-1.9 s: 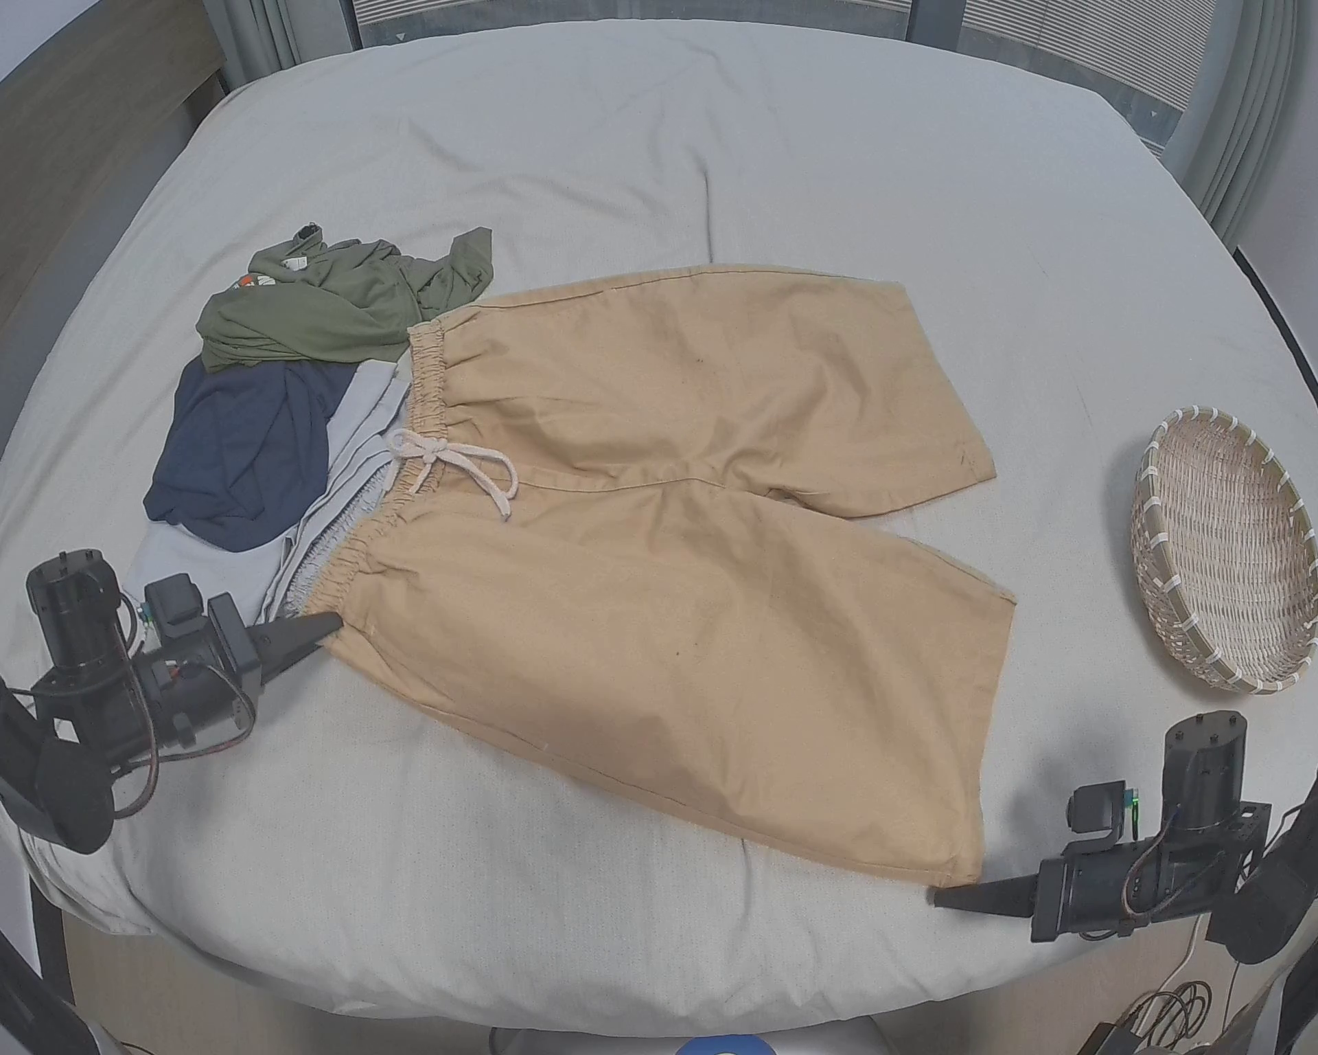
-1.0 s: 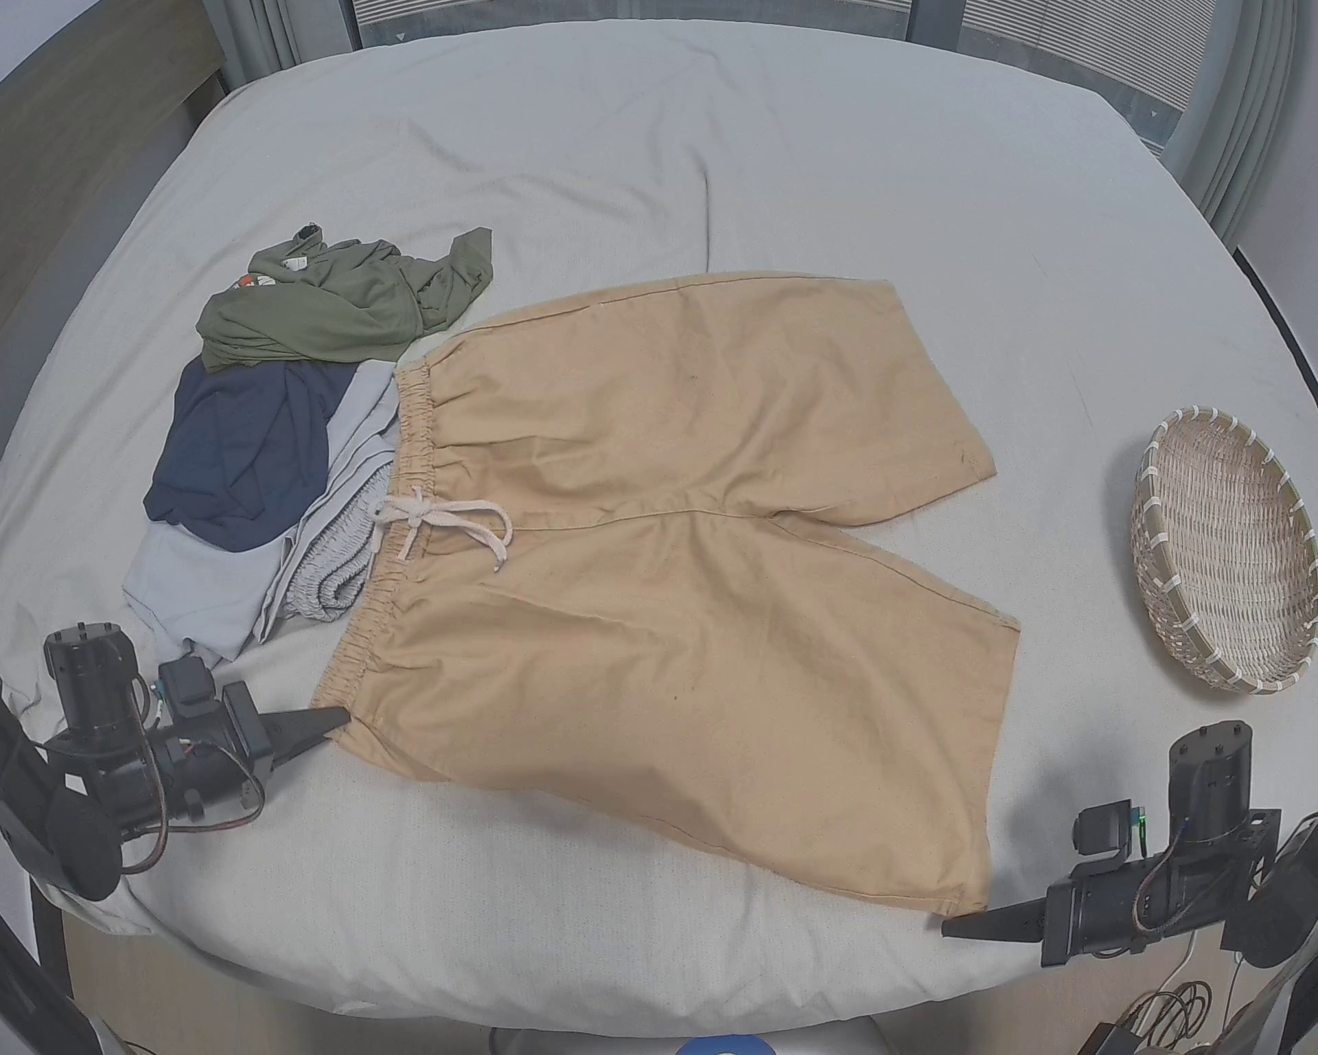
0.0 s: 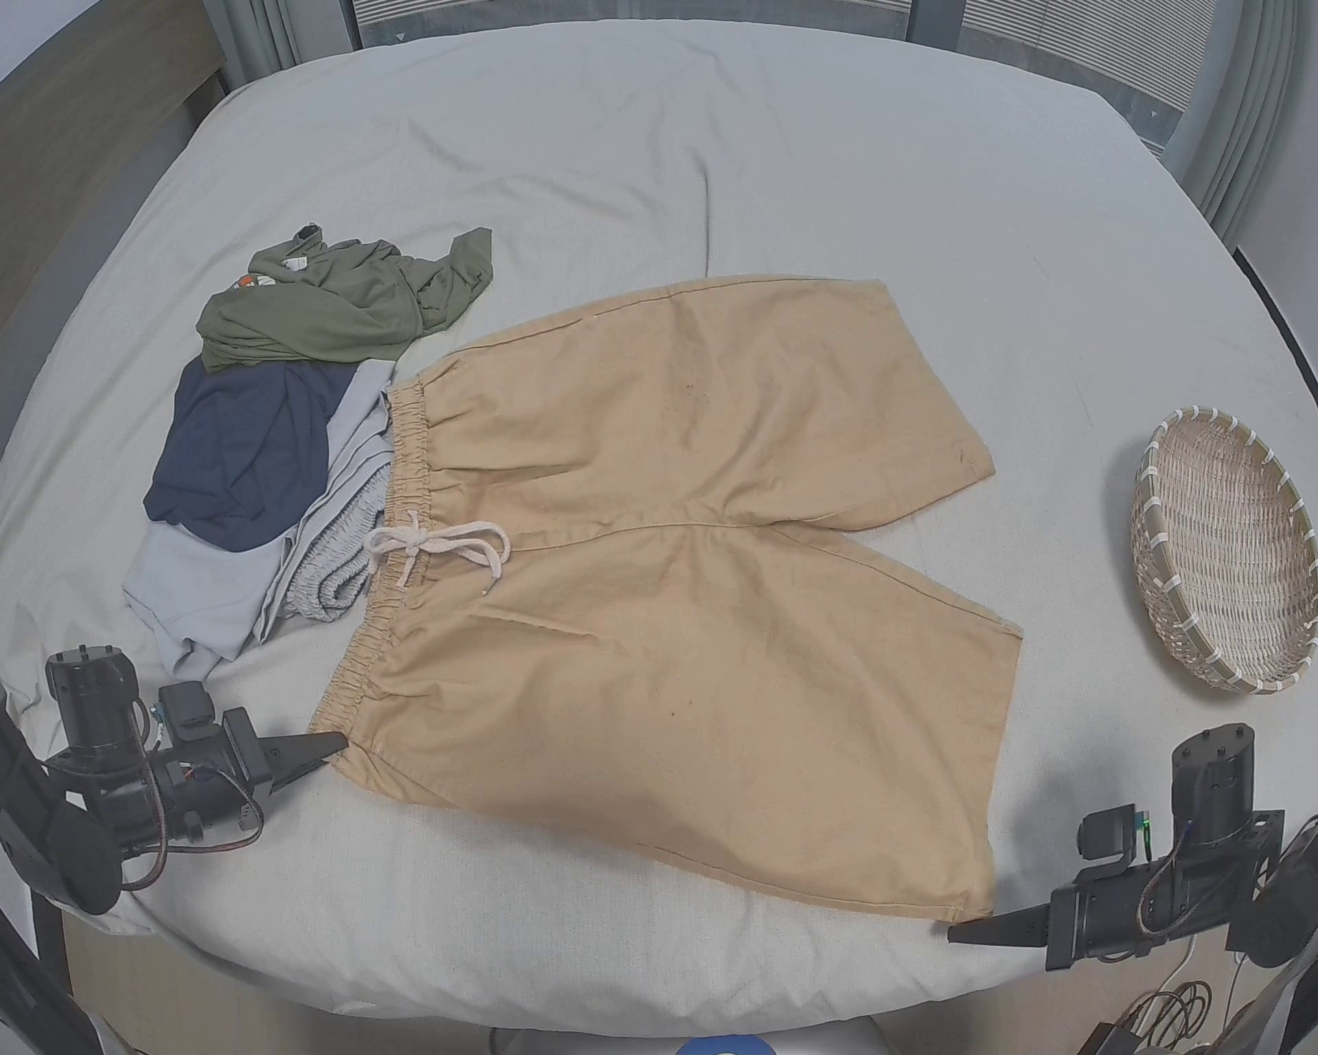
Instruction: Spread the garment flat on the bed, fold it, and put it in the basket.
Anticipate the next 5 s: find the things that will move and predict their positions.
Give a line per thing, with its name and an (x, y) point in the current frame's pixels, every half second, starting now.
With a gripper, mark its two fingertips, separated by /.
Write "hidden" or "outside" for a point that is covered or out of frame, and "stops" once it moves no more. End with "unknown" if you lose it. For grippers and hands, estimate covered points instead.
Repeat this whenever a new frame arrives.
robot's left gripper: (337, 745)/(340, 740) (293, 673)/(305, 614) (304, 689)/(314, 631) (307, 708)/(317, 649) (310, 723)/(321, 664) (322, 744)/(338, 691) (341, 737)/(361, 695) (356, 722)/(358, 718) (362, 731)/(364, 727) (363, 728)/(365, 724) (372, 760)/(374, 756)
robot's right gripper: (951, 931)/(954, 930) (969, 819)/(1015, 809) (979, 757)/(1019, 751) (948, 760)/(973, 758) (988, 719)/(990, 719) (994, 698)/(996, 698) (995, 696)/(1030, 701) (993, 744)/(1028, 747) (944, 823)/(984, 821) (947, 863)/(969, 862) (960, 881)/(962, 881)

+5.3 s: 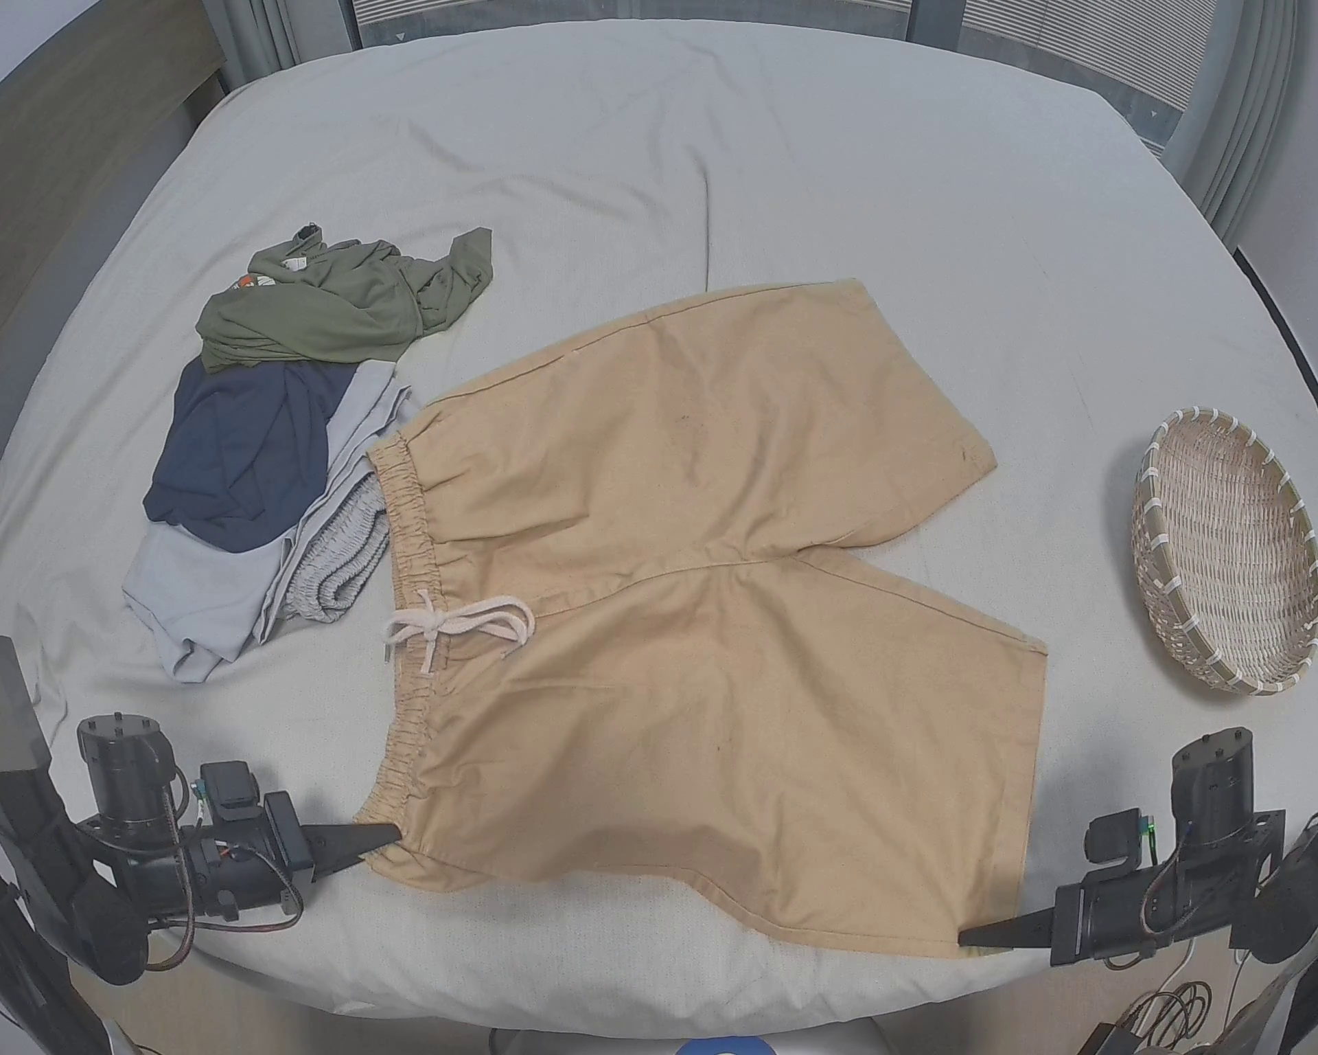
tan drawstring shorts: (706, 628) (703, 652) (695, 600) (723, 498) (716, 473) (698, 459) (686, 462) (682, 464) (668, 471) stops
robot's left gripper: (393, 837)/(396, 833) (375, 875)/(378, 872) (350, 745)/(352, 743) (335, 582)/(337, 579) (340, 533)/(342, 529) (327, 517)/(328, 512) (339, 507)/(340, 502) (345, 514)/(347, 509) (331, 508)/(360, 444) (317, 528)/(344, 464) (306, 538)/(332, 474)
robot's right gripper: (962, 934)/(964, 933) (990, 959)/(993, 958) (1063, 673)/(1064, 674) (1084, 358)/(1085, 361) (1045, 276)/(1046, 279) (1023, 252)/(1025, 256) (995, 264)/(998, 268) (964, 259)/(967, 262) (912, 212)/(956, 264) (942, 359)/(987, 410) (971, 432)/(1013, 477)

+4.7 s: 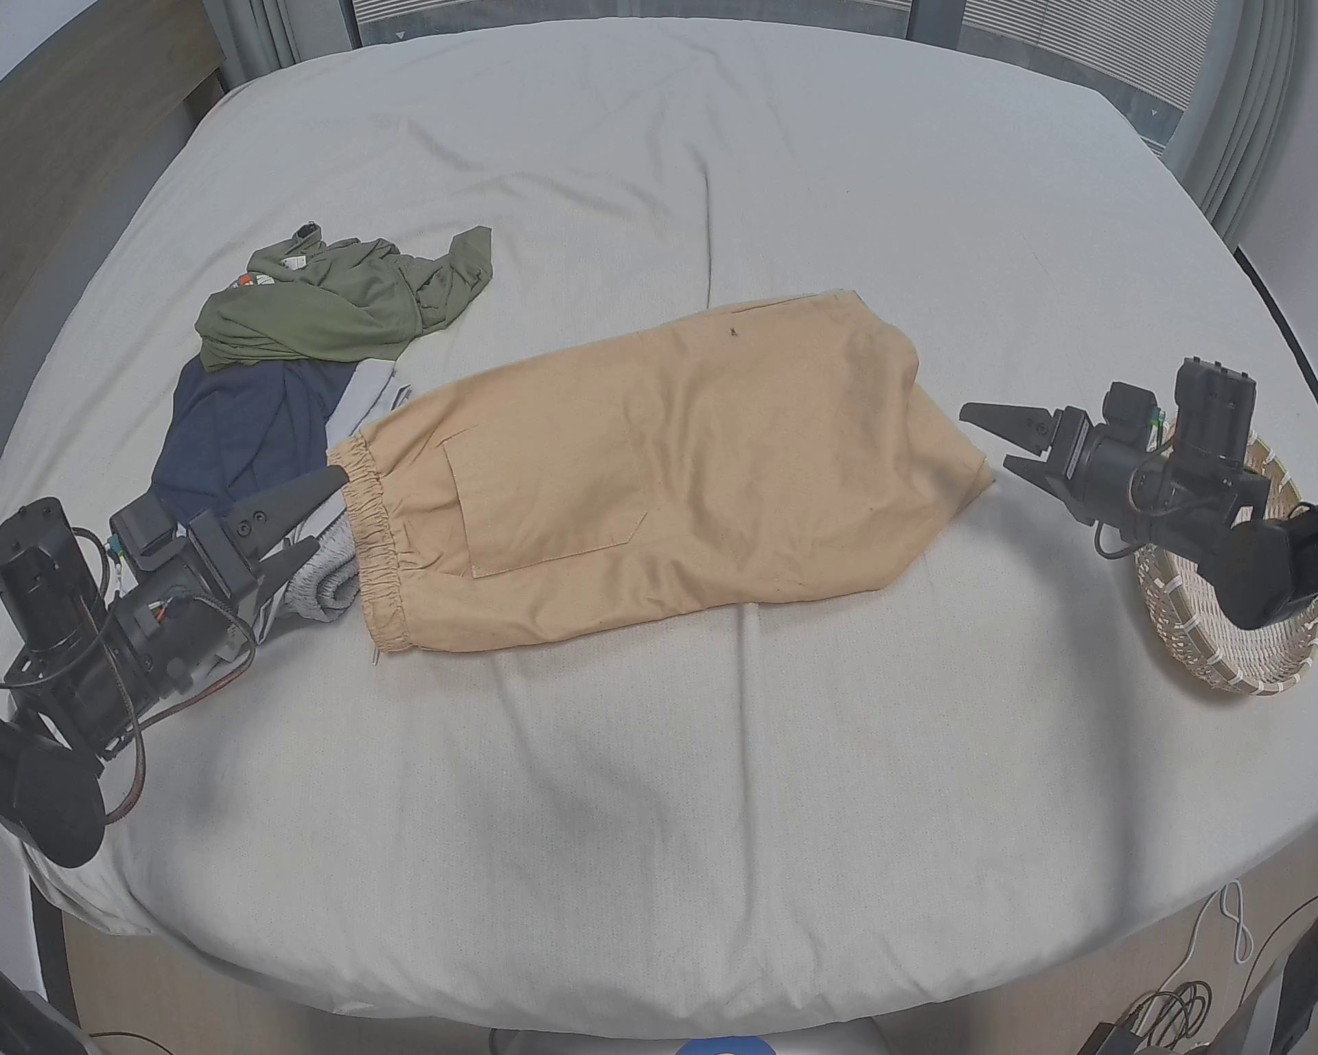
tan drawstring shorts: (661, 474) (661, 474) (661, 474) (662, 474) (663, 474) (663, 474) (663, 474) (668, 475) (718, 498) (753, 518) (754, 519)
robot's left gripper: (311, 536)/(337, 472) (306, 538)/(332, 474) (308, 541)/(333, 477) (307, 547)/(332, 484) (303, 534)/(326, 472) (304, 537)/(327, 475) (304, 535)/(327, 473) (302, 540)/(322, 477) (306, 559)/(326, 499) (385, 609)/(417, 556) (432, 614)/(476, 569)
robot's right gripper: (963, 409)/(1006, 456) (965, 431)/(1007, 475) (943, 421)/(985, 465) (955, 453)/(957, 455) (974, 460)/(976, 463) (957, 460)/(1000, 498) (926, 479)/(971, 515) (919, 496)/(922, 498) (995, 515)/(997, 516) (1039, 539)/(1047, 544) (1021, 553)/(1058, 574)

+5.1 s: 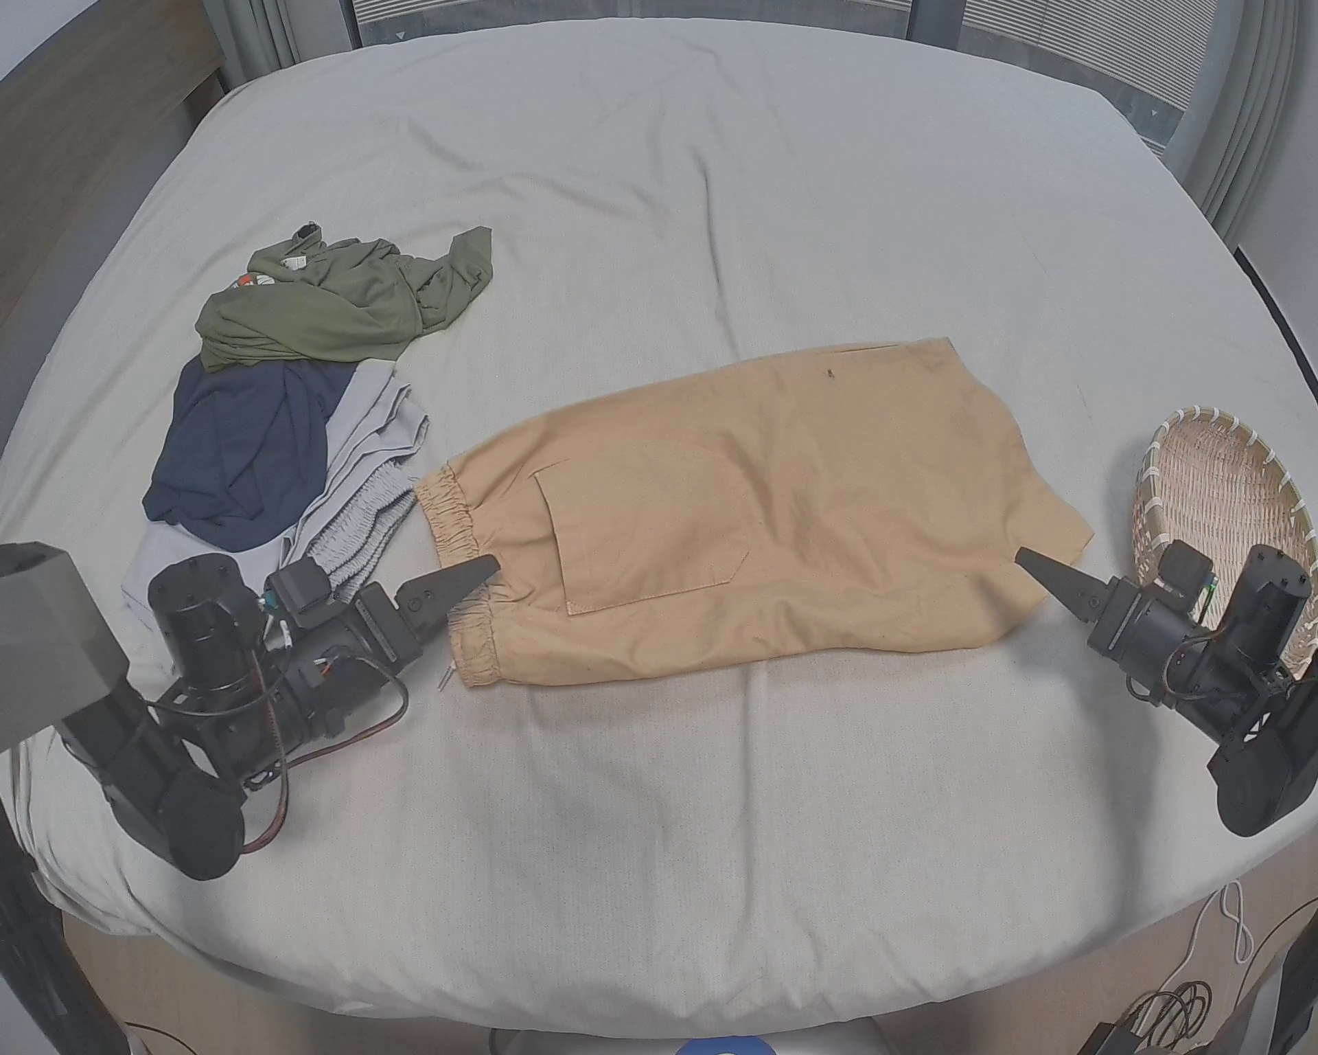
tan drawstring shorts: (754, 519) (679, 545) (604, 570) (529, 596) (609, 589) (667, 579) (681, 584) (690, 587) (690, 587) (690, 587) (769, 537)
robot's left gripper: (443, 609)/(490, 563) (503, 579)/(511, 572) (368, 608)/(374, 597) (216, 603)/(219, 593) (453, 532)/(458, 525) (639, 494)/(647, 487) (700, 511)/(719, 497) (657, 537)/(724, 484) (447, 534)/(491, 470) (382, 558)/(418, 493) (340, 596)/(371, 534)
robot's right gripper: (1023, 552)/(1060, 573) (1036, 548)/(1070, 567) (1032, 570)/(1066, 588) (1019, 585)/(1054, 601) (1014, 591)/(1049, 606) (1006, 602)/(1042, 616) (1002, 602)/(1037, 615) (959, 628)/(995, 632) (860, 697)/(909, 693) (795, 618)/(853, 621) (826, 602)/(834, 603)

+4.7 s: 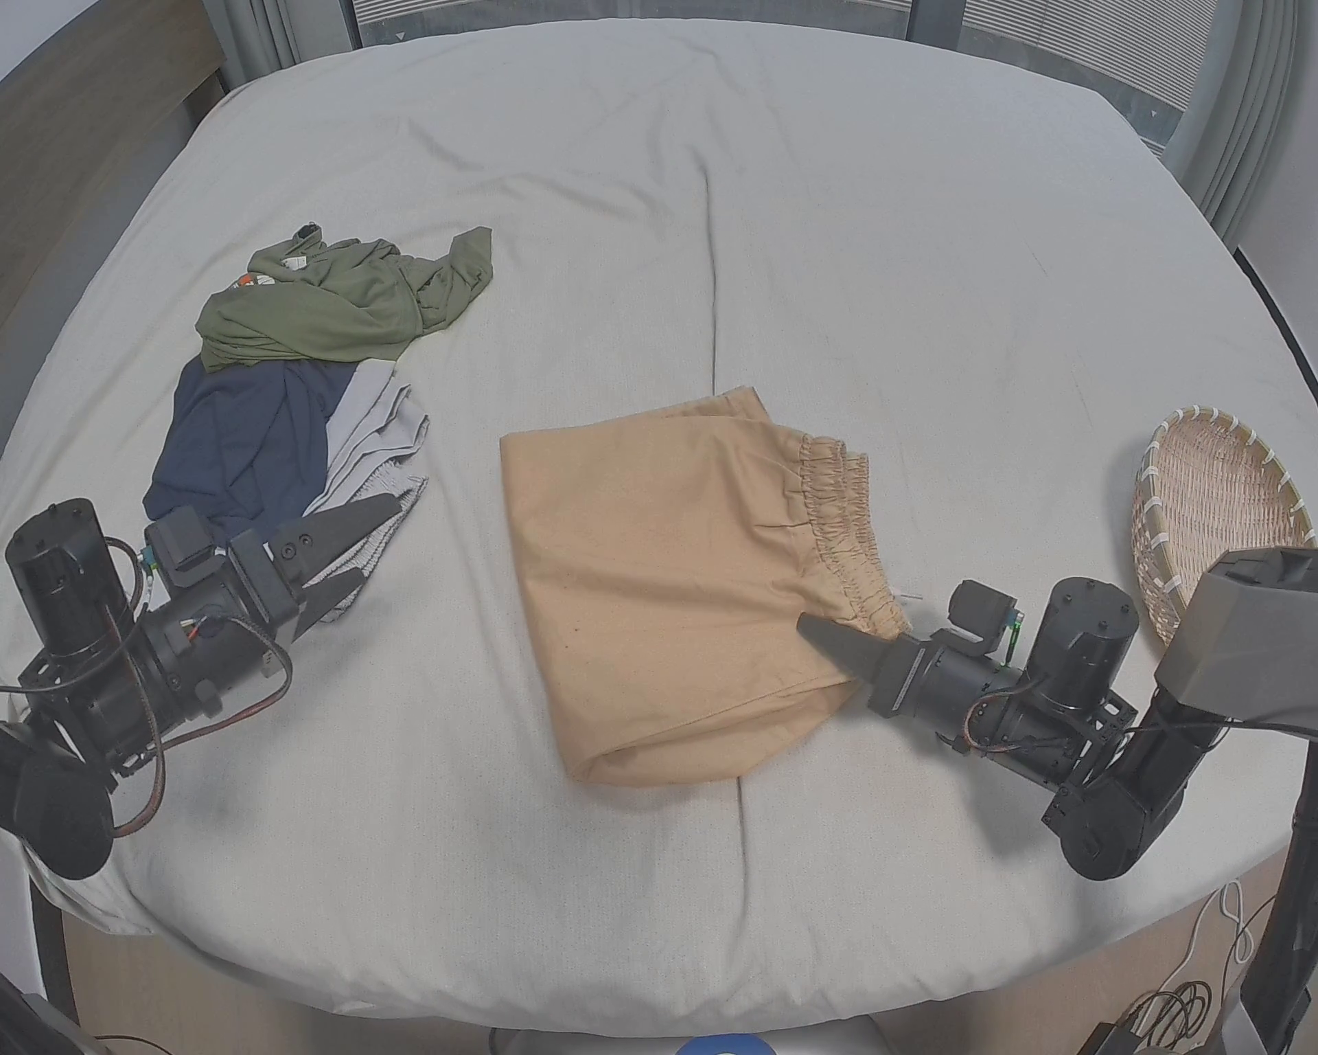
tan drawstring shorts: (690, 587) (822, 503) (953, 420) (1085, 336) (1204, 352) (1248, 452) (1231, 489) (1224, 499) stops
robot's left gripper: (357, 567)/(391, 501) (329, 605)/(357, 546) (303, 606)/(323, 552) (301, 647)/(321, 598) (310, 667)/(331, 620) (315, 674)/(337, 629) (321, 682)/(342, 639) (325, 642)/(333, 606) (330, 736)/(290, 764) (191, 865)/(180, 963) (88, 879)/(173, 938)
robot's right gripper: (805, 616)/(832, 618) (865, 552)/(872, 554) (987, 363)/(992, 369) (1151, 244)/(1156, 252) (1274, 267)/(1279, 274) outside outside (1277, 469)/(1308, 491) (1196, 676)/(1211, 644) (1212, 879)/(1254, 815) (1236, 867)/(1306, 825)

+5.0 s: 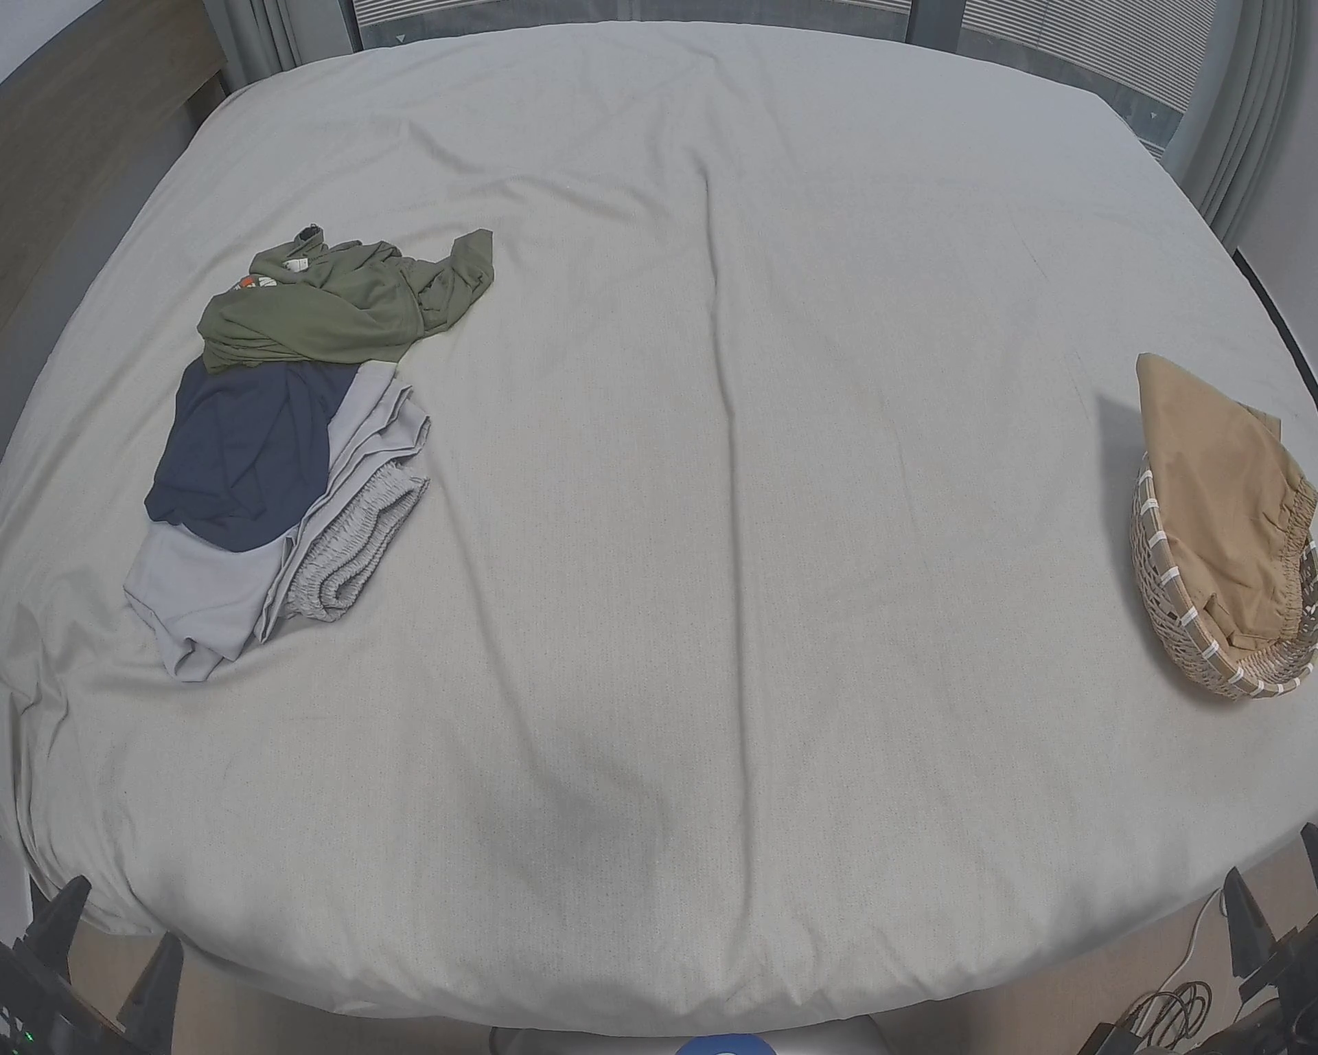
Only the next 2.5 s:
robot's left gripper: (88, 879)/(173, 938) (52, 875)/(146, 929) stops
robot's right gripper: (1236, 867)/(1306, 825) (1256, 851)/outside (1251, 855)/outside (1259, 849)/outside (1247, 861)/outside (1235, 884)/(1307, 831)

